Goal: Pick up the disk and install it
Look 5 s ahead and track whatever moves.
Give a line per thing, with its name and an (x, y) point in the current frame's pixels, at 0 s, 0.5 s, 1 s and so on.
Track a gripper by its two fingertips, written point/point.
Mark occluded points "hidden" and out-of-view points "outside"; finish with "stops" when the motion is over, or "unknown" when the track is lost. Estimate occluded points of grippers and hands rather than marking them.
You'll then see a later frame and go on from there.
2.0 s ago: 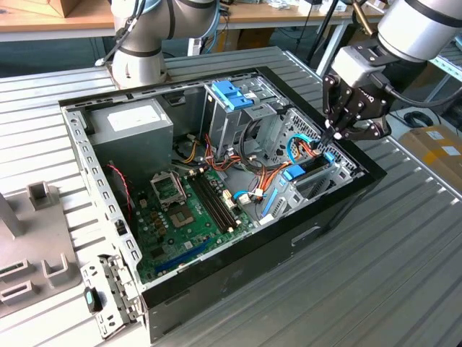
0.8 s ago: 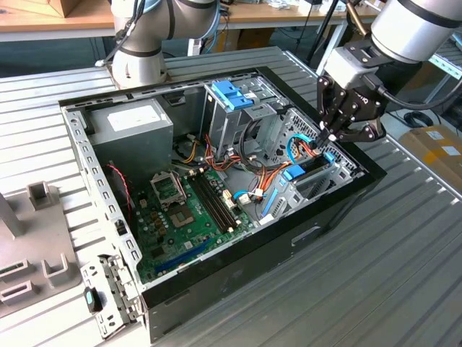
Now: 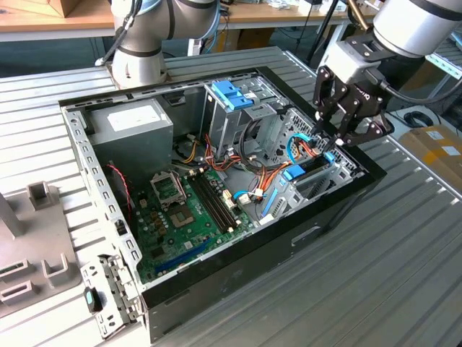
gripper: (319, 132)/(331, 147) (318, 132)/(329, 147) (315, 134)/(327, 149) (312, 133)/(323, 148) (311, 134)/(322, 148) (311, 134)/(322, 148) (313, 138)/(319, 145) (315, 140)/(317, 143) stops

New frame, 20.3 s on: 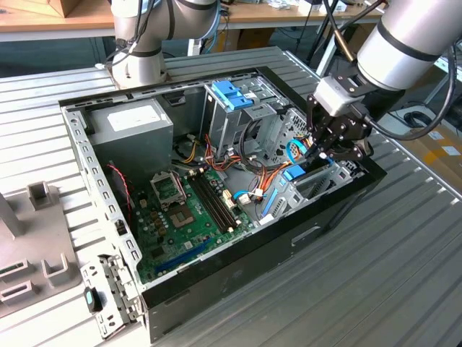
gripper: (313, 157)/(316, 160) (314, 156)/(316, 159) (313, 159)/(315, 162) (313, 159)/(315, 162) (312, 159)/(315, 163) (312, 156)/(317, 162) (317, 148)/(322, 154) (319, 148)/(321, 151) (323, 149)/(323, 149) (328, 147)/(328, 147) (329, 146)/(329, 146)

